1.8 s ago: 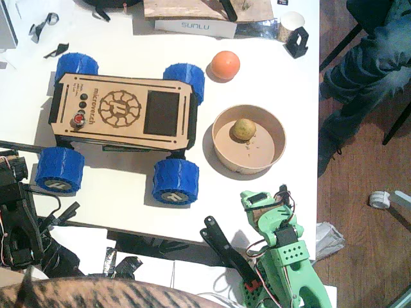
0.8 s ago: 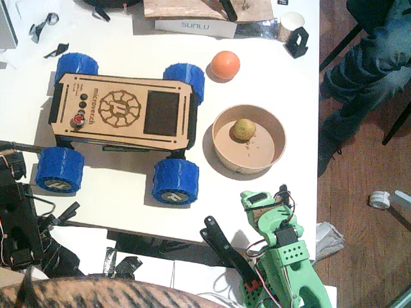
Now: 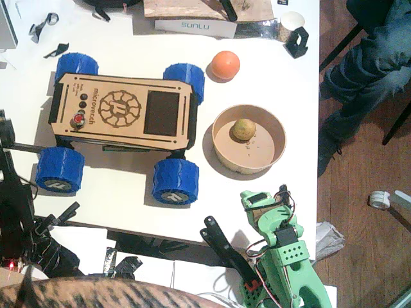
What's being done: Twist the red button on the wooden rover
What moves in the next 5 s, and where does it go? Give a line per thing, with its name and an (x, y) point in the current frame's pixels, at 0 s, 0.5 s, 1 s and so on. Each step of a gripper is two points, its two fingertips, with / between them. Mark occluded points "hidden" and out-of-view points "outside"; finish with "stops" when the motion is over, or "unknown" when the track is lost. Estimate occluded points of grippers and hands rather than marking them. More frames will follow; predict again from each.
left gripper: (6, 154)/(1, 153) (9, 133)/(2, 132) (27, 124)/(20, 122) (41, 118)/(33, 115) (53, 120)/(47, 115) (63, 119)/(57, 113) (67, 121)/(61, 112) (76, 128)/(69, 114) (76, 128)/(71, 112) stops

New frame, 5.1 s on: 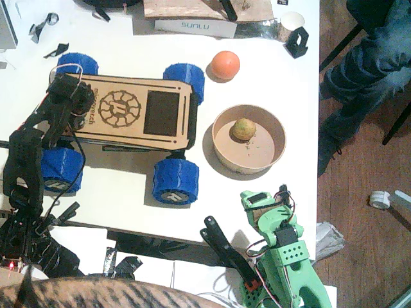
left gripper: (78, 128)/(74, 114) (79, 127)/(74, 114) (79, 126)/(74, 114) (81, 125)/(74, 114) (82, 124)/(73, 115) (83, 122)/(72, 116) (84, 121)/(72, 117) (86, 120)/(73, 122) (83, 118)/(69, 123) (69, 108)/(56, 114) (28, 141)/(15, 143)

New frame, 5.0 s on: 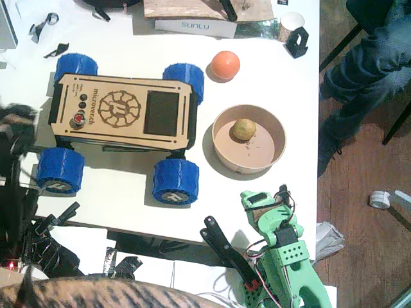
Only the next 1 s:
left gripper: (28, 141)/(15, 143) (21, 174)/(12, 176) (18, 190)/(11, 191)

